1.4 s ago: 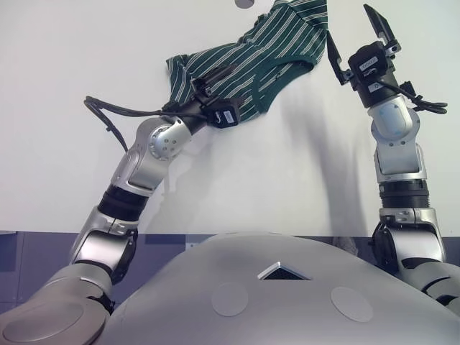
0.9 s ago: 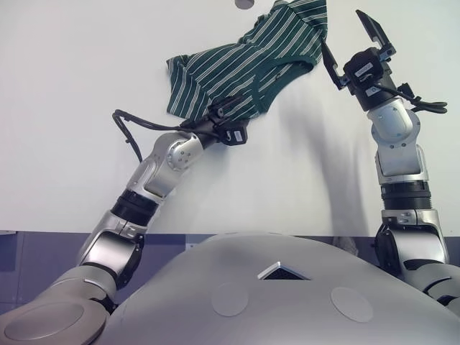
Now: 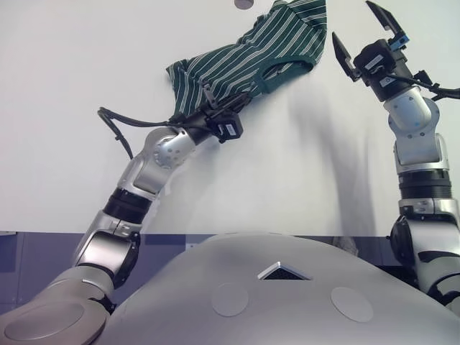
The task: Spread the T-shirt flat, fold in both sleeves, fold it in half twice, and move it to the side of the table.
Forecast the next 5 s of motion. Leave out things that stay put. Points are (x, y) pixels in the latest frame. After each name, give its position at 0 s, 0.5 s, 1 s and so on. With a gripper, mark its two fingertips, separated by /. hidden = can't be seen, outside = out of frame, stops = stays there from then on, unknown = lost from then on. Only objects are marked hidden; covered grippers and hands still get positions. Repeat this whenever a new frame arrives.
green striped T-shirt: (247, 63) (252, 62) (257, 61) (255, 55) (246, 34) (267, 64) (294, 202) (265, 165) (265, 72) (267, 75) (263, 157)
left gripper: (250, 93)/(252, 98) (251, 85)/(253, 90) (253, 77)/(254, 82) (242, 31)/(244, 37) outside outside (257, 199)/(251, 212) (242, 147)/(242, 152) (240, 55)/(241, 60) (230, 83)/(231, 88) (219, 184)/(218, 189)
right gripper: (333, 32)/(367, 1) (329, 44)/(350, 24) (326, 56)/(334, 47) (323, 53)/(326, 48) outside outside (365, 175)/(362, 168) (322, 176)/(322, 171) (320, 66)/(322, 64) (324, 97)/(326, 95) (322, 209)/(322, 204)

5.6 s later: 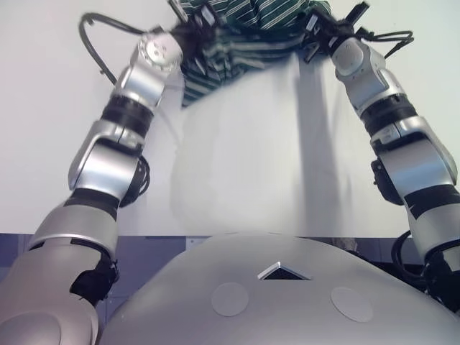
green striped T-shirt: (244, 34) (250, 54) (259, 104) (261, 132) (256, 126) (250, 120) (234, 114) (207, 102) (197, 94) (203, 92) (208, 90)
left gripper: (219, 25)/(221, 30) (228, 83)/(229, 88) (205, 136)/(202, 152) (188, 153)/(186, 174) (182, 116)/(187, 135) (175, 78)/(188, 96) (186, 44)/(199, 67) outside outside outside (172, 42)/(204, 58)
right gripper: (296, 22)/(299, 17) (326, 132)/(326, 127) (358, 164)/(357, 148) (367, 160)/(367, 138) (340, 102)/(348, 81) (312, 43)/(329, 24) (290, 55)/(307, 31) (278, 85)/(291, 62) (292, 85)/(304, 66) (319, 65)/(335, 47) (321, 55)/(337, 41)

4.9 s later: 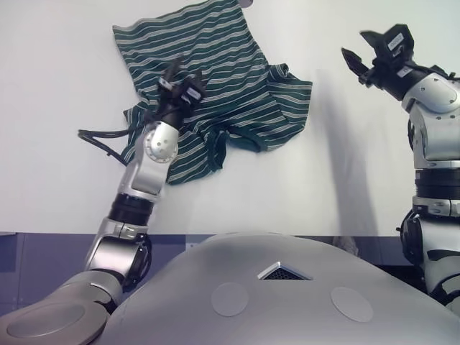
green striped T-shirt: (207, 90) (227, 95) (295, 114) (297, 115) (295, 116) (295, 116) (288, 115) stops
left gripper: (183, 55)/(209, 78) (138, 0)/(185, 3) (143, 27)/(172, 40) (191, 134)/(209, 135) (192, 124)/(200, 125) (189, 119)/(192, 121) (181, 107)/(185, 110) (219, 130)/(223, 132) (254, 86)/(267, 104) (135, 0)/(173, 0) (142, 0)/(181, 0)
right gripper: (341, 48)/(359, 32) (282, 84)/(286, 76) (357, 123)/(360, 116) outside outside outside outside (399, 0)/(431, 0) (377, 20)/(407, 5) (382, 147)/(413, 148) (362, 170)/(379, 169)

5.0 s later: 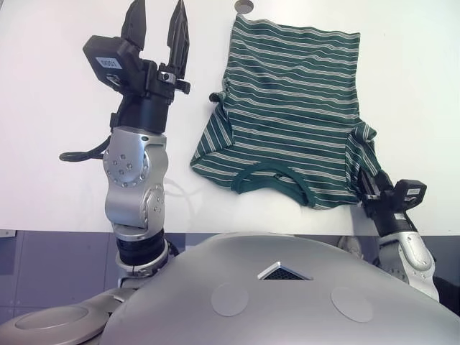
green striped T-shirt: (287, 116) (286, 114) (284, 113) (282, 111) (280, 113) (280, 113) (282, 112) (283, 112) (280, 104) (274, 85) (267, 66)
left gripper: (142, 0)/(181, 0) (145, 4)/(182, 5) (160, 18)/(190, 24) (219, 66)/(225, 96) (202, 126)/(187, 158) (217, 136)/(203, 166) (218, 150)/(211, 167) (222, 163)/(220, 171) (224, 144)/(223, 149) (216, 79)/(216, 84) (209, 14)/(209, 19)
right gripper: (362, 170)/(379, 169) (343, 156)/(353, 154) (330, 137)/(337, 129) (341, 98)/(359, 64) (365, 161)/(373, 118) (354, 203)/(357, 168) (343, 201)/(345, 182) (330, 199)/(331, 191) (319, 169)/(319, 165) (318, 100)/(318, 95) (317, 31)/(317, 26)

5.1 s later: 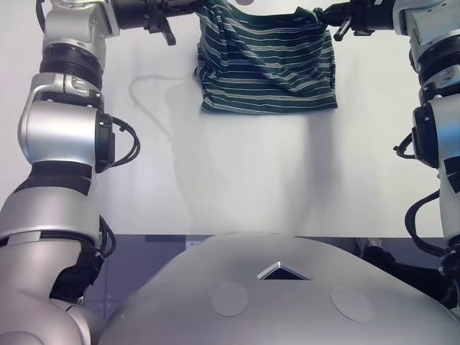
green striped T-shirt: (266, 62) (266, 66) (265, 67) (266, 67) (268, 67) (273, 73) (277, 80) (282, 86) (340, 117) (334, 114) (334, 114)
left gripper: (207, 1)/(208, 6) (193, 10)/(203, 20) (208, 36)/(223, 57) (214, 49)/(227, 73) (215, 58)/(224, 82) outside outside outside (268, 75)/(276, 99) (294, 121)/(280, 153) (310, 128)/(298, 155)
right gripper: (317, 17)/(316, 12) (327, 12)/(334, 2) (299, 36)/(315, 15) (287, 48)/(306, 27) (283, 56)/(301, 37) (275, 78)/(289, 61) (267, 103)/(274, 88) (259, 129)/(259, 116) (378, 147)/(377, 125) (395, 145)/(393, 109) (380, 149)/(379, 121)

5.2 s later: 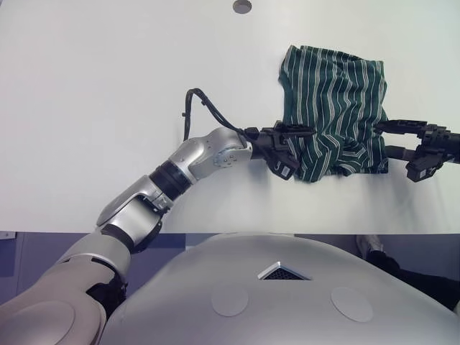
green striped T-shirt: (333, 114) (332, 109) (323, 114) (320, 146) (324, 158) (328, 144) (330, 129) (333, 114) (333, 108) stops
left gripper: (317, 131)/(305, 155) (311, 129)/(310, 138) (294, 146)/(291, 153) (281, 166)/(278, 171) (290, 148)/(288, 154) (305, 114)/(305, 123) (305, 99)/(312, 114) (305, 84)/(319, 105) (322, 83)/(342, 125) (348, 97)/(361, 151) (362, 108)/(359, 155)
right gripper: (374, 150)/(373, 127) (352, 144)/(352, 139) (337, 146)/(336, 142) (349, 174)/(347, 167) (368, 178)/(366, 170) (377, 151)/(377, 144) (376, 115)/(378, 108) (376, 80)/(379, 73) (396, 52)/(401, 43) (421, 35)/(427, 25) (428, 30)/(436, 20)

